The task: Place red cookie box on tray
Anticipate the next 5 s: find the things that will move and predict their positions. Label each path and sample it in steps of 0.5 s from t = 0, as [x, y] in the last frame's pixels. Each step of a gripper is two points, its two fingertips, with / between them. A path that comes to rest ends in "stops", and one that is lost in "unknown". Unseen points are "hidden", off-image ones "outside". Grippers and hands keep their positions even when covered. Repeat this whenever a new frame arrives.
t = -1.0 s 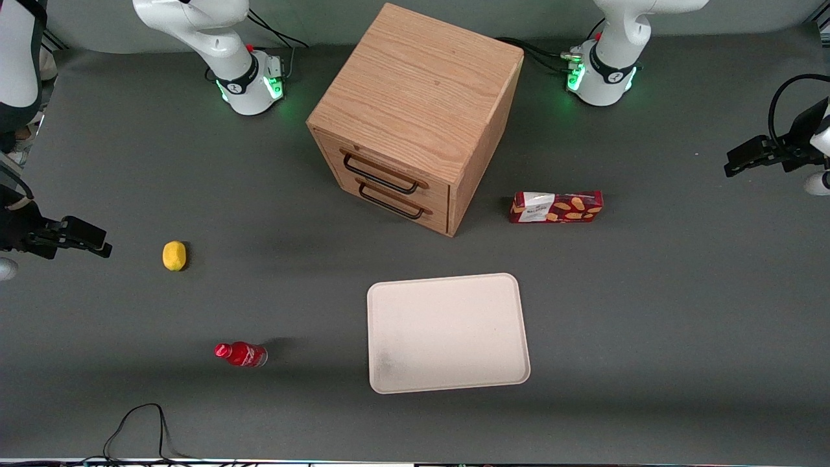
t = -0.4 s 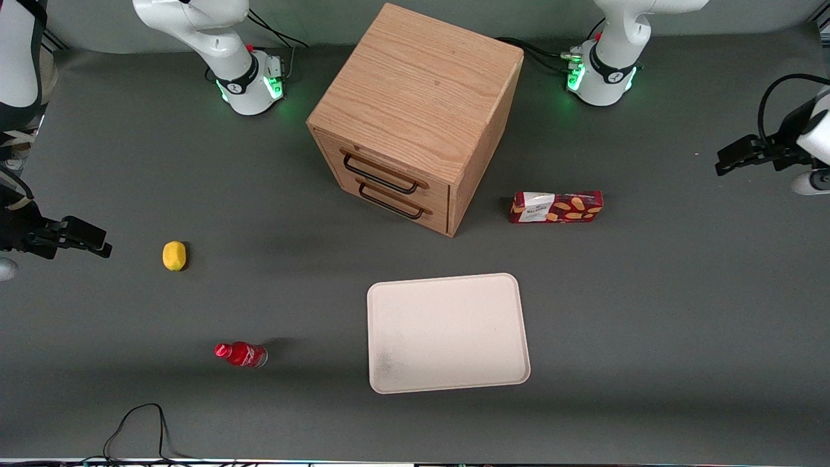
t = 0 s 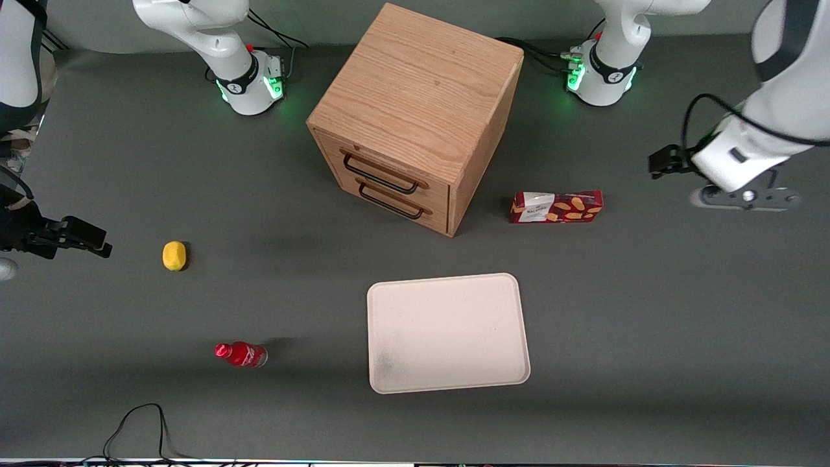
red cookie box: [556, 208] [556, 208] [556, 208] [556, 208] [556, 208] [556, 208] [556, 208] [558, 209] [562, 213] [562, 227] [555, 251]
gripper: [657, 174]/[708, 176] [607, 179]/[655, 182] [597, 176]/[633, 199] [581, 178]/[606, 207] [562, 186]/[578, 217] [554, 184]/[568, 213] [553, 190]/[564, 214] [559, 203]/[560, 204] [570, 205]/[571, 206] [572, 215]/[573, 216] [562, 242]/[564, 243]

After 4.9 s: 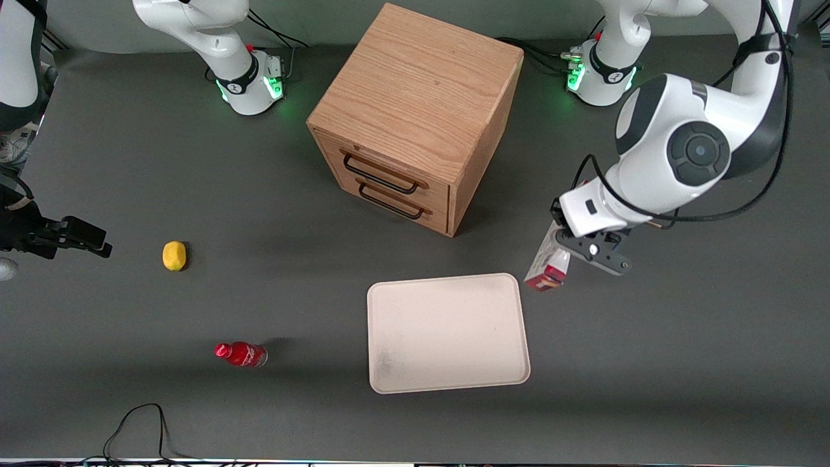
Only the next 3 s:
red cookie box: [559, 244] [538, 277] [518, 309] [511, 320] stops
gripper: [565, 233]/[566, 233] [536, 285]/[537, 285] [503, 314]/[504, 314] [509, 318]/[511, 318] [504, 326]/[536, 324] [609, 281]/[657, 274] [706, 213]/[760, 209]

